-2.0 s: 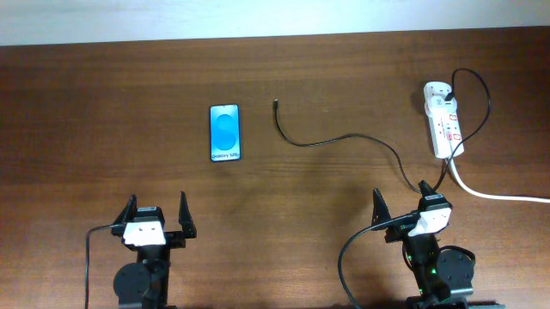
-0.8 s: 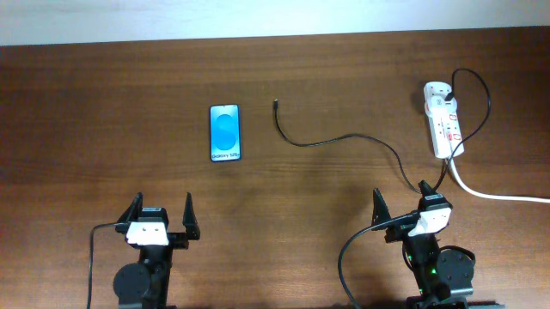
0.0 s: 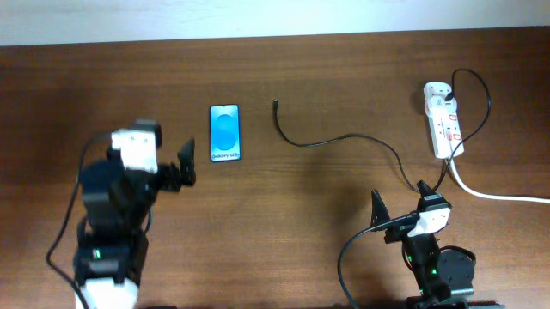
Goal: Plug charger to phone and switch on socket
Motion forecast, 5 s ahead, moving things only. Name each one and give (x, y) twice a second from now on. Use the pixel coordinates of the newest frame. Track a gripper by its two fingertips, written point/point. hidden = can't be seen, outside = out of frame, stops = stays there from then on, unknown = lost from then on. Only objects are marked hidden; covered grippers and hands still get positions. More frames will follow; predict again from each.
blue-screen Galaxy phone: (225, 133) (225, 133) (225, 133) (225, 133) (225, 133) (225, 133) (224, 133) (223, 125) (226, 108) (239, 115) (259, 107)
robot's left gripper: (142, 141)/(189, 145) (146, 131)/(191, 131) (169, 102)/(213, 103) (198, 110)/(237, 108) (206, 128)/(243, 124) (204, 134)/(240, 133) (207, 136)/(241, 134) (210, 136)/(238, 134) (209, 104)/(239, 100) (227, 118)/(255, 108) (254, 115)/(275, 93)
robot's right gripper: (375, 190)/(419, 182) (385, 164)/(434, 152) (371, 152)/(415, 145) (364, 156)/(405, 150) (364, 157)/(405, 151) (364, 157)/(405, 151) (363, 157)/(404, 151) stops

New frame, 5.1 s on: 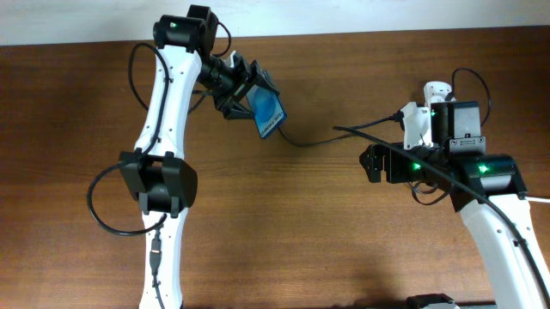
blue-screen Galaxy phone: (263, 105) (282, 96) (281, 97) (265, 109) (274, 116) (283, 118) (290, 119) (299, 125) (323, 101) (330, 63) (326, 53)
robot's left gripper: (256, 115)/(277, 92) (276, 109)/(288, 75) (282, 103)/(291, 68) (248, 124)/(263, 96) (267, 130)/(283, 103) (283, 134)/(300, 107) (284, 133)/(300, 106) (286, 124)/(296, 109) (303, 90)/(323, 67) (316, 63)/(328, 40) (320, 57)/(324, 46)
robot's right gripper: (362, 159)/(402, 155) (362, 158)/(402, 154) (362, 156)/(402, 154) (319, 117)/(346, 129) (285, 121)/(306, 130) (291, 124)/(301, 129) (296, 124)/(296, 124) (299, 127)/(299, 127) (378, 76)/(378, 77) (343, 61)/(343, 62) (327, 56)/(327, 57)

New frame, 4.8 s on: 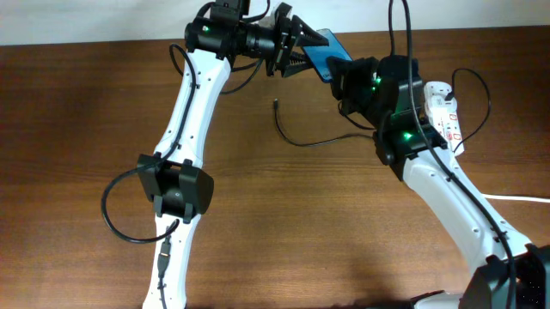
blue-screen Galaxy phone: (327, 56) (324, 48) (321, 45) (290, 53) (238, 54) (190, 49) (196, 49) (200, 49) (200, 50) (203, 50) (218, 50)
robot's left gripper: (318, 61)/(326, 42) (321, 53)/(323, 48) (321, 45)/(322, 45) (317, 46)/(317, 46) (234, 54)/(235, 54) (190, 47)/(190, 47) (199, 48)/(199, 48) (199, 48)/(199, 48) (199, 48)/(199, 48) (199, 48)/(199, 48) (220, 46)/(220, 46)
robot's right gripper: (329, 62)/(329, 62) (326, 56)/(326, 57) (325, 53)/(325, 53) (324, 41)/(321, 70) (356, 100)/(385, 119) (285, 93)/(321, 95) (276, 102)/(288, 102) (267, 110)/(278, 110) (271, 110)/(278, 110) (279, 114)/(279, 114) (332, 84)/(332, 84)

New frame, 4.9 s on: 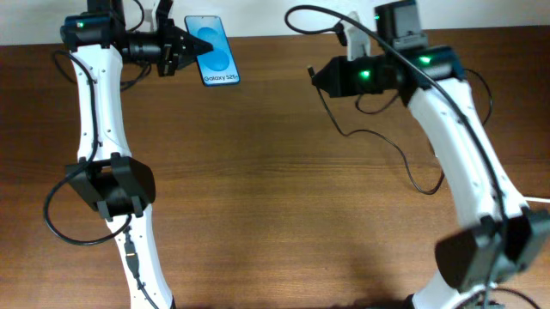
blue-screen Galaxy phone: (212, 51) (242, 46) (257, 40) (259, 36) (259, 36) (261, 37) (262, 36) (265, 37) (267, 38) (260, 55) (253, 94)
black charger cable: (402, 146) (397, 150) (382, 145) (374, 139) (374, 138) (375, 137) (375, 137) (376, 137) (376, 138) (372, 149) (367, 160)
robot's left gripper: (212, 49)/(212, 48) (247, 47)/(248, 47) (254, 37)/(254, 37) (257, 35)/(257, 35) (257, 35)/(257, 35) (260, 36)/(260, 36) (261, 36)/(261, 36) (265, 37)/(265, 36) (266, 37)/(266, 37) (260, 51)/(260, 51) (249, 100)/(250, 100)
robot's right gripper: (316, 81)/(317, 81) (343, 124)/(343, 124) (263, 116)/(263, 116) (262, 104)/(262, 104) (265, 100)/(265, 100) (266, 100)/(266, 100) (266, 98)/(266, 98) (269, 96)/(269, 96) (269, 96)/(273, 97) (283, 102)/(299, 109) (305, 129)/(330, 139)

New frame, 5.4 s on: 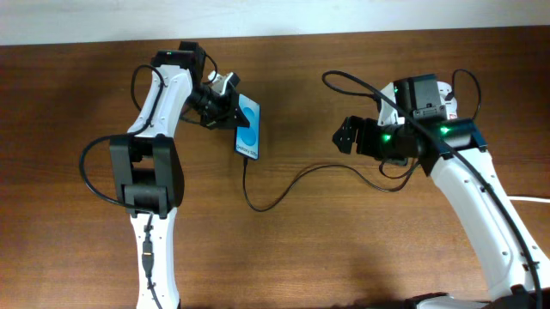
robot's left gripper: (248, 125)/(248, 125) (254, 130)/(254, 130) (251, 132)/(258, 130) (239, 136)/(255, 132) (225, 136)/(242, 134) (178, 70)/(207, 66) (163, 70)/(213, 62) stops
robot's right gripper: (336, 137)/(373, 147) (340, 139)/(379, 147) (341, 140)/(379, 148) (341, 140)/(379, 148) (341, 140)/(379, 148) (410, 120)/(456, 132) outside (488, 107)/(515, 134) (473, 113)/(500, 139) (470, 106)/(498, 129) (461, 112)/(489, 134)

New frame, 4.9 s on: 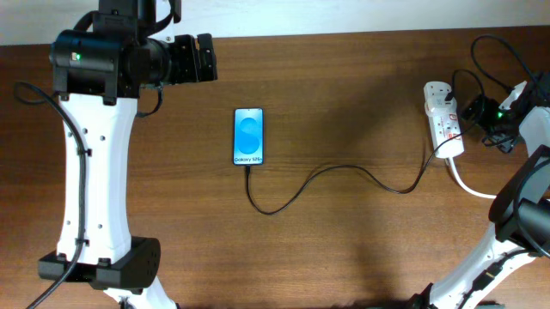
robot's right gripper: (461, 112)/(489, 135) (453, 115)/(482, 136) (452, 115)/(481, 136) (450, 117)/(479, 138) (453, 113)/(482, 135) (453, 114)/(481, 136) (452, 116)/(479, 139) (440, 124)/(468, 146) (516, 89)/(548, 119) (417, 102)/(470, 106) (403, 133)/(459, 130)

